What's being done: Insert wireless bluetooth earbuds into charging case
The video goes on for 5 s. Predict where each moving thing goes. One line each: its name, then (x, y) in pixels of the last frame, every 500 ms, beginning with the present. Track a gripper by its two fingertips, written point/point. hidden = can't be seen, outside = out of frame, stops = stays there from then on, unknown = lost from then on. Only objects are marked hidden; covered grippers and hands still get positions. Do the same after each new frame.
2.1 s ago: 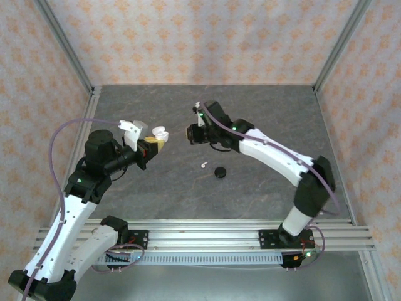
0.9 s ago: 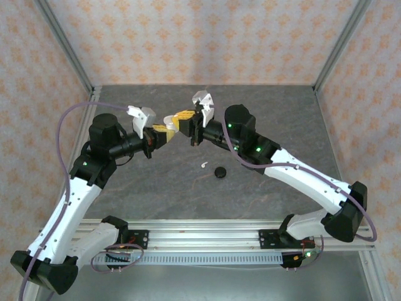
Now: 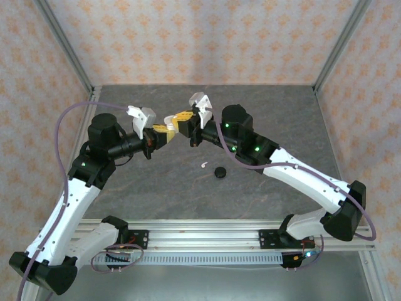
white charging case: (172, 125) (172, 126) (172, 127) (172, 126) (172, 126) (172, 126) (172, 126) (170, 126) (169, 128) (169, 132) (169, 135)
white earbud: (172, 123) (173, 126) (173, 127) (174, 127) (174, 126) (174, 125) (174, 125) (172, 126) (171, 128) (168, 132) (169, 134)
robot's left gripper: (172, 131)/(172, 132) (171, 133)/(171, 133) (172, 134)/(172, 134) (171, 133)/(172, 134) (172, 133)/(172, 133) (172, 133)/(172, 133) (172, 133)/(172, 133) (170, 134)/(171, 134) (169, 135)/(170, 136) (168, 140)/(168, 140) (170, 144)/(170, 144)
robot's right gripper: (173, 122)/(174, 121) (173, 125)/(174, 124) (173, 130)/(174, 127) (171, 136)/(174, 129) (171, 138)/(175, 130) (182, 129)/(186, 124) (181, 123)/(183, 121) (175, 128)/(176, 126) (171, 130)/(172, 129) (177, 124)/(179, 122) (205, 116)/(210, 116)

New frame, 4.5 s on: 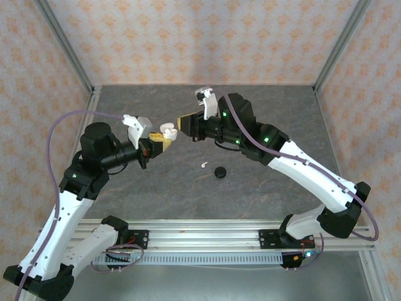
robot's right gripper: (177, 123)/(180, 121) (205, 117)/(210, 116) (194, 152)/(199, 151) (200, 166)/(206, 164) (204, 159)/(207, 159) (206, 164)/(208, 164) (204, 175)/(206, 174) (204, 166)/(210, 166) (200, 166)/(208, 166) (197, 168)/(204, 167) (201, 169)/(205, 169)

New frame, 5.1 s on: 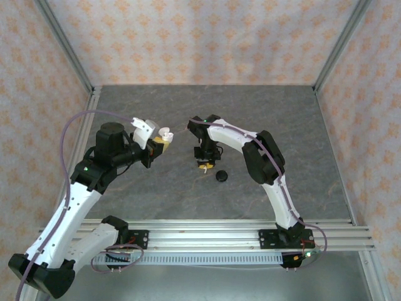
white charging case: (166, 135) (166, 135) (168, 130) (172, 124) (175, 122) (176, 121) (178, 121) stops
white earbud: (166, 135) (166, 133) (168, 129) (171, 123) (173, 121) (175, 120) (177, 119) stops
white earbud: (206, 169) (204, 159) hidden (189, 107) (188, 109) (185, 112) (183, 115) (181, 116) (181, 116) (180, 114) (180, 112)
robot's left gripper: (166, 142)/(166, 143) (166, 142)/(166, 142) (167, 137)/(168, 137) (171, 131)/(172, 131) (173, 128)/(174, 128) (177, 130)/(177, 130) (178, 128)/(178, 128) stops
robot's right gripper: (201, 169)/(205, 169) (201, 165)/(203, 165) (198, 134)/(200, 133) (194, 107)/(196, 106) (184, 105)/(185, 103) (183, 112)/(184, 109) (182, 115)/(183, 112) (181, 116)/(183, 113) (181, 116)/(182, 113) (181, 112)/(182, 110) (179, 111)/(181, 109)

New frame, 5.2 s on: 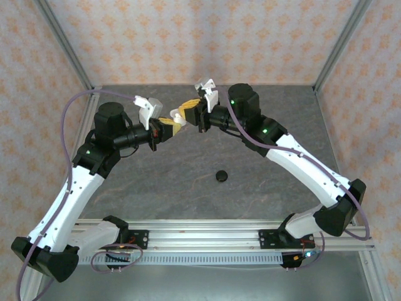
white earbud: (180, 112) (181, 114) (182, 115) (182, 113) (183, 112) (182, 112) (183, 114) (185, 116) (187, 118) hidden hidden
robot's right gripper: (180, 112)/(181, 110) (180, 113)/(182, 111) (181, 117)/(182, 114) (178, 121)/(184, 112) (185, 106)/(194, 98) (186, 106)/(194, 104) (175, 100)/(178, 102) (174, 103)/(174, 105) (177, 107)/(178, 109) (185, 118)/(186, 118) (192, 113)/(197, 111)

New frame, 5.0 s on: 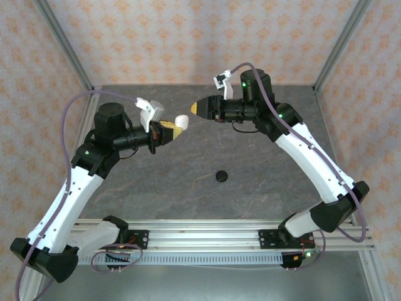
white charging case: (182, 123) (186, 133) (190, 144) (206, 145) (223, 145) stops
robot's left gripper: (179, 129)/(179, 129) (180, 136)/(180, 136) (190, 147)/(190, 147) (220, 146)/(221, 146) (219, 146)/(226, 148) (192, 125)/(204, 130) (134, 137)/(157, 145) (110, 155)/(134, 155) (109, 155)/(132, 152) (115, 146)/(137, 145) (122, 137)/(144, 136)
robot's right gripper: (192, 113)/(196, 112) (208, 113)/(217, 112) (236, 134)/(245, 136) (245, 148)/(256, 149) (257, 150)/(277, 152) (270, 148)/(295, 150) (273, 148)/(297, 150) (273, 149)/(297, 152) (280, 143)/(303, 148) (276, 140)/(298, 144) (275, 137)/(297, 141)

